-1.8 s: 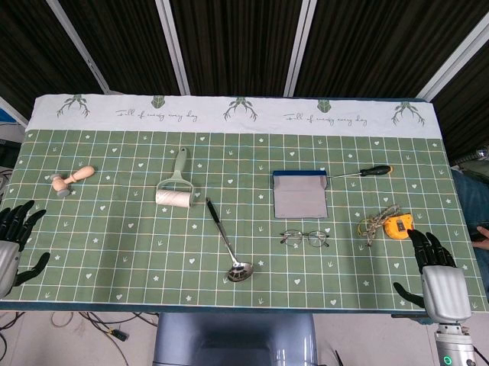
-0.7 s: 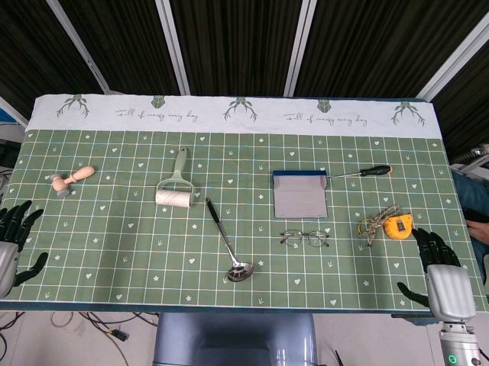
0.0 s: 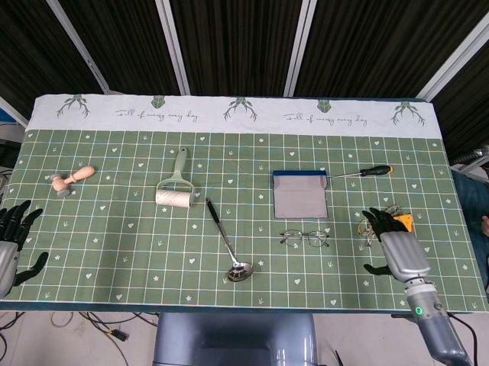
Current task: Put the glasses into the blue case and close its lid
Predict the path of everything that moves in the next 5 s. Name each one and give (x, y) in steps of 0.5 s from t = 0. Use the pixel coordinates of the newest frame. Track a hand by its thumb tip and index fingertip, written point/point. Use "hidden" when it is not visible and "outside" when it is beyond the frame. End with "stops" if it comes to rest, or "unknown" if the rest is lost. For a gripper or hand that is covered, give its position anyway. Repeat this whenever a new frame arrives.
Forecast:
thin-framed glasses: (305, 239) (305, 239) (305, 239) (305, 239) (305, 238) (304, 237) (302, 236) (301, 226) (305, 196) (303, 185) (299, 181)
right robot hand: (364, 265)/(363, 212) (329, 256)/(328, 217) (308, 247)/(307, 223) (308, 243)/(308, 228) (306, 240)/(307, 230) (303, 236)/(304, 232) (301, 234)/(303, 231) (300, 225)/(302, 222) (304, 195)/(305, 193) (301, 185)/(303, 182) (297, 181)/(299, 178)

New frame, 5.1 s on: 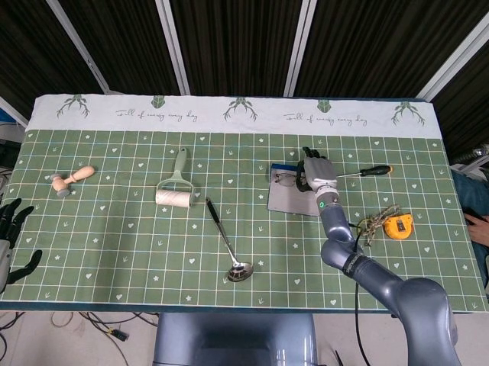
right robot hand: (296, 181)/(298, 178) (295, 184)/(296, 176) (293, 185)/(294, 143) (295, 190)/(291, 163) (298, 198)/(292, 176) (302, 201)/(296, 180) (305, 200)/(299, 179) (307, 195)/(302, 175) (301, 210)/(298, 176) (302, 215)/(299, 175) (304, 215)/(300, 174)

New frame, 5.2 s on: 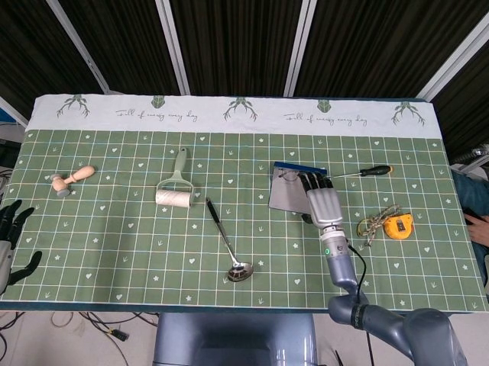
thin-framed glasses: (301, 177) (301, 177) (301, 175) (301, 175) (301, 172) (300, 168) (299, 163) (299, 162) (299, 162) (298, 164) (296, 168)
blue glasses case: (298, 188) (298, 188) (298, 187) (298, 187) (298, 183) (297, 178) (297, 171) (297, 167) (297, 168) (296, 169) (294, 172)
right robot hand: (303, 215)/(299, 174) (301, 214)/(298, 175) (300, 213)/(298, 175) (300, 212)/(298, 175) (302, 208)/(299, 175) (303, 202)/(300, 172) (304, 191)/(302, 163) (303, 183)/(301, 161) (301, 185)/(301, 170) (300, 186)/(300, 176) (296, 189)/(297, 181)

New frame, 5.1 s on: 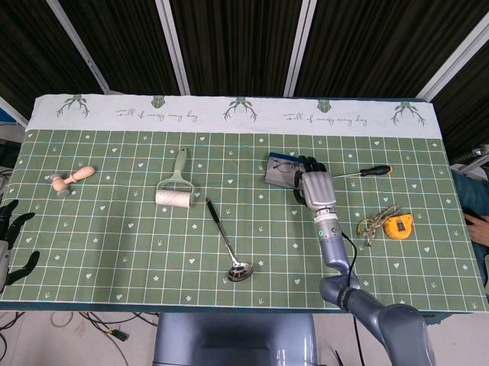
thin-framed glasses: (296, 169) (289, 189) (287, 195) (285, 187) (286, 179) hidden hidden hidden hidden hidden hidden
blue glasses case: (293, 172) (287, 192) (286, 195) (284, 187) (285, 179) stops
right robot hand: (295, 190)/(296, 181) (293, 207)/(294, 201) (294, 207)/(296, 201) (291, 197)/(293, 191) (293, 188)/(294, 182) (296, 183)/(295, 168) (297, 181)/(296, 155) (294, 188)/(296, 151) (294, 191)/(297, 158) (295, 189)/(298, 167) (297, 190)/(299, 160)

